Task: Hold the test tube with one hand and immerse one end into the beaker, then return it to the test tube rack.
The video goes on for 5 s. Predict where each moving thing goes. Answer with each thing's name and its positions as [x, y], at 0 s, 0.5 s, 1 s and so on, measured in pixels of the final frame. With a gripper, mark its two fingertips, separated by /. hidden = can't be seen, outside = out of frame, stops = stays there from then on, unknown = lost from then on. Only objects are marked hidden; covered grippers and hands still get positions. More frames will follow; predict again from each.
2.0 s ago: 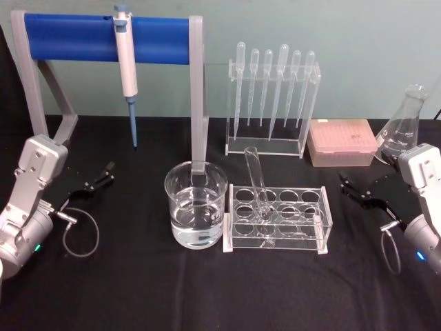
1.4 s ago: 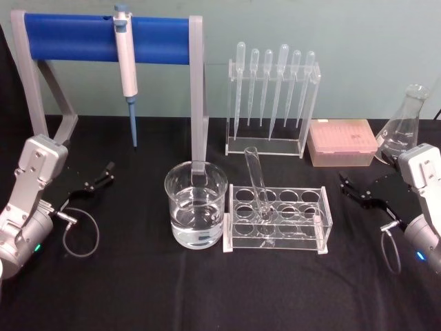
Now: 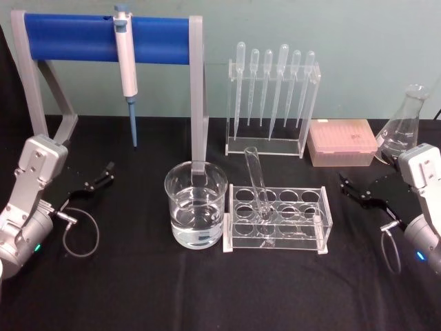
clear glass test tube: [260, 196] [260, 196] [260, 196] [260, 196] [260, 196] [262, 190] [266, 172] [271, 154] stops
robot's right gripper: [343, 178]/[382, 157] [345, 183]/[386, 160] [283, 211]/[316, 180] [244, 196]/[272, 165] [238, 187]/[258, 163] [248, 177]/[256, 167] [255, 154]/[263, 146] [262, 136]/[271, 129] stops

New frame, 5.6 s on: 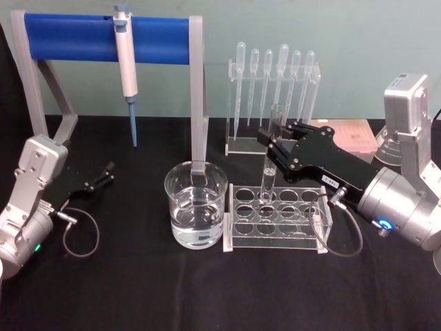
clear glass test tube: [271, 154] [271, 154] [271, 154] [272, 154] [272, 153] [273, 151] [239, 123] [203, 141] [196, 173] [197, 180] [198, 179]
robot's right gripper: [262, 137]/[270, 130] [262, 137]/[270, 130] [262, 137]/[270, 130] [262, 137]/[270, 130] [262, 137]/[270, 130] [262, 137]/[270, 130] [233, 107]/[242, 98] [183, 120]/[191, 111] [184, 161]/[192, 153] [186, 165]/[194, 157] [186, 165]/[194, 156]

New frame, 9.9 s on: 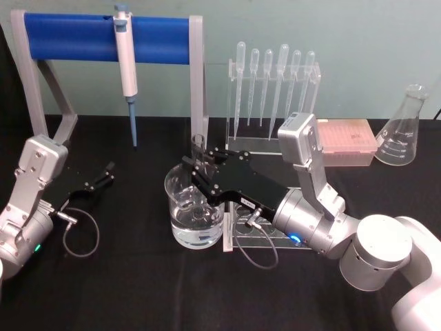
clear glass test tube: [198, 179] [198, 179] [198, 179] [198, 179] [198, 179] [198, 179] [198, 179] [198, 179] [198, 179] [204, 162] [214, 133]
robot's right gripper: [186, 164]/[194, 156] [186, 164]/[194, 156] [186, 164]/[194, 156] [186, 164]/[194, 156] [186, 164]/[194, 156] [186, 164]/[194, 156] [186, 164]/[194, 156] [186, 164]/[194, 156] [186, 164]/[194, 156] [186, 164]/[194, 156] [185, 138]/[194, 129]

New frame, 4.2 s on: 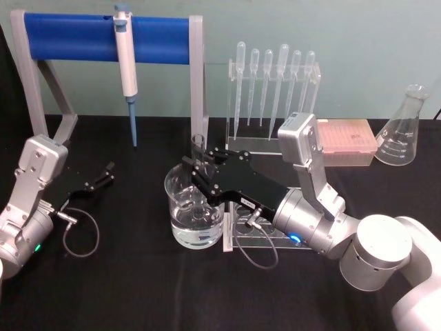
clear glass test tube: [198, 179] [208, 151] [218, 122] [234, 123] [253, 144] [273, 165] [271, 181] [265, 194] [260, 197] stops
robot's right gripper: [186, 164]/[194, 156] [185, 161]/[193, 153] [193, 110]/[201, 101] [254, 103]/[264, 94] [271, 154]/[280, 147] [269, 151]/[278, 144] [260, 164]/[269, 157] [251, 179]/[259, 171] [251, 197]/[273, 176] [327, 213]/[369, 190] [349, 202]/[390, 186]

